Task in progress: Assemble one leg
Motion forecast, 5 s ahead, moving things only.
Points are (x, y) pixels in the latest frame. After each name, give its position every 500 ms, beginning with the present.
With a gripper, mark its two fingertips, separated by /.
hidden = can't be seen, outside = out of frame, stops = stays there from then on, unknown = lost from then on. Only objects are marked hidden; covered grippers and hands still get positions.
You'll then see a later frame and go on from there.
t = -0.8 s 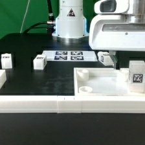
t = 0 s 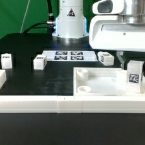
white table leg with tags: (135, 77) (136, 77) (137, 77) (138, 77) (138, 77) (138, 77) (138, 77) (135, 77) (135, 77) (136, 77) (138, 77)
gripper: (129, 70)/(142, 71) (130, 70)/(141, 72) (136, 69)/(141, 73) (138, 69)/(140, 74) (132, 66)/outside (127, 68)/outside (121, 70)/outside (129, 71)/(143, 71) (130, 70)/(142, 73) (133, 70)/(141, 74) (138, 70)/(140, 74)

